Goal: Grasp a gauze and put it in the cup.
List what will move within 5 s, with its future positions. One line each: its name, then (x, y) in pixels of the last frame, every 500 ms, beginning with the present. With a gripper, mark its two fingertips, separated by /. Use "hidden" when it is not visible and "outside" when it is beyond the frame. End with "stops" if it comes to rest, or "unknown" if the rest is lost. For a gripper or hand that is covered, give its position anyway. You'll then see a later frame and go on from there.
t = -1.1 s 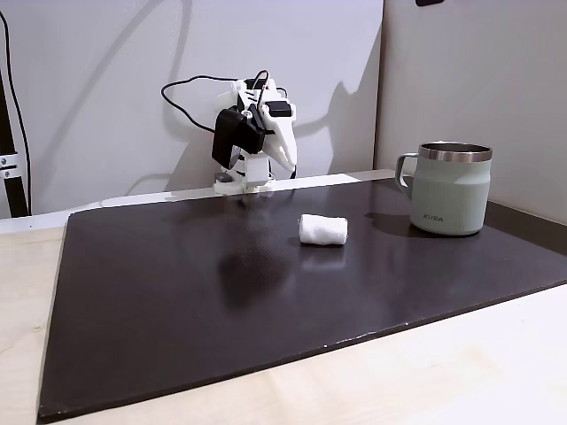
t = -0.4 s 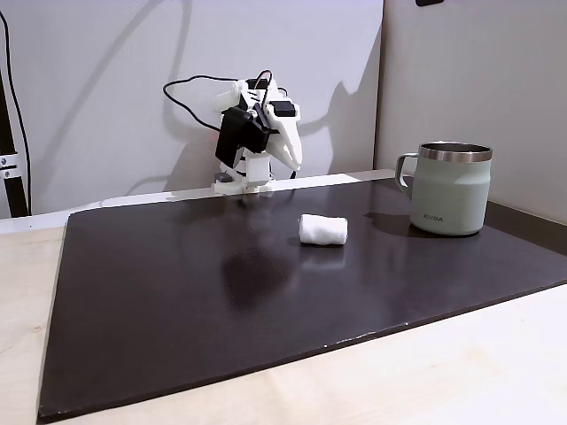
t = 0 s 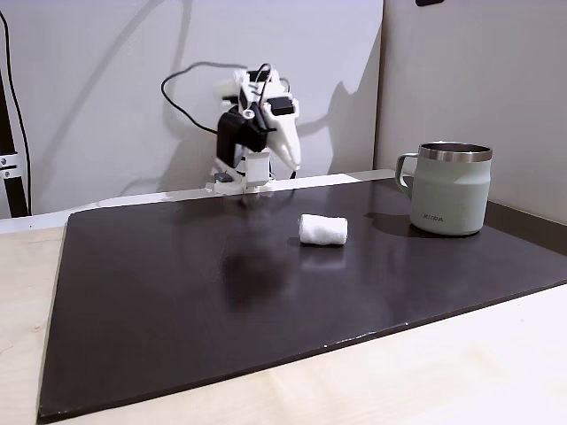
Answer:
white gauze roll: (323, 230) (323, 230) (323, 230) (323, 230) (324, 230) (327, 220) (340, 177) (377, 96) (439, 97) (450, 121) hidden
white robot gripper: (298, 167)/(294, 169) (322, 144)/(320, 152) (317, 183)/(315, 178) (317, 225)/(314, 214) (316, 244)/(314, 230) (320, 232)/(317, 223) (334, 189)/(330, 181) (373, 105)/(364, 104) (447, 106)/(431, 107) (461, 128)/(444, 131) (481, 116)/(439, 138)

